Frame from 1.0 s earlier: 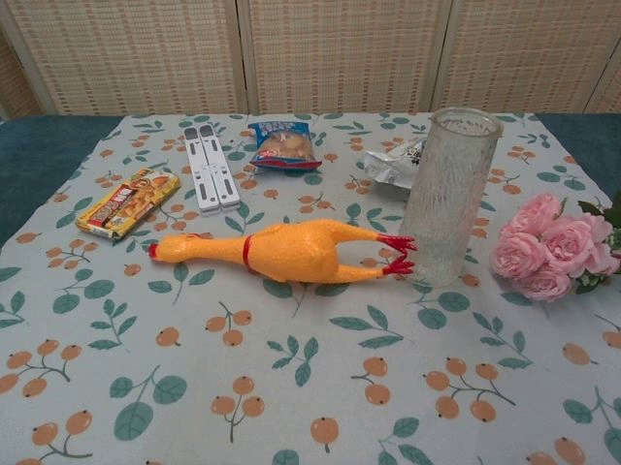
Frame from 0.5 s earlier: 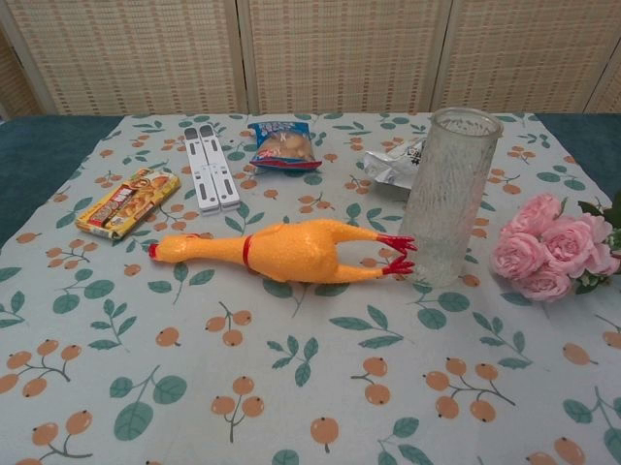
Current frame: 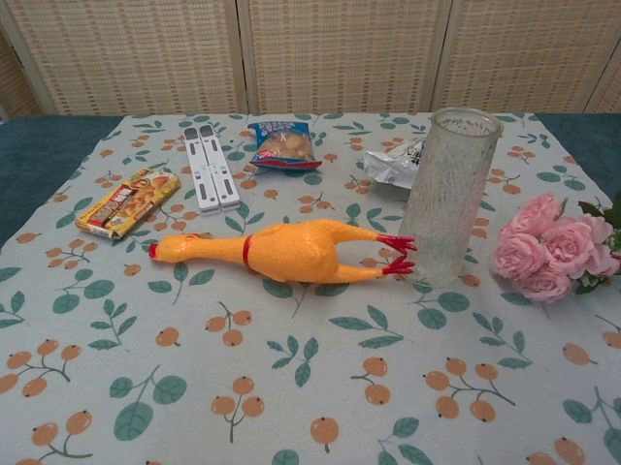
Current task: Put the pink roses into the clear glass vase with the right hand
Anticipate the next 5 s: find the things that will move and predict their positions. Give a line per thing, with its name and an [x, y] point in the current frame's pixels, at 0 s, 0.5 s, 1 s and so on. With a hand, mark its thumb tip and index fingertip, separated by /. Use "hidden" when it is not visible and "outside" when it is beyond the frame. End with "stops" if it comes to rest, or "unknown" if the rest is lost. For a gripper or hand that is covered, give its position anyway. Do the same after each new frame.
pink rose bouquet: [563, 246] [557, 252] [579, 262] [582, 215] hidden [569, 10] [536, 12] [533, 23] [528, 51] [507, 67] [500, 66]
five-fingered robot hand: outside [592, 288]/[553, 197] [611, 291]/[574, 237] outside outside outside outside outside [549, 28]/[540, 16] [534, 62]/[532, 47] [615, 55]/[619, 41]

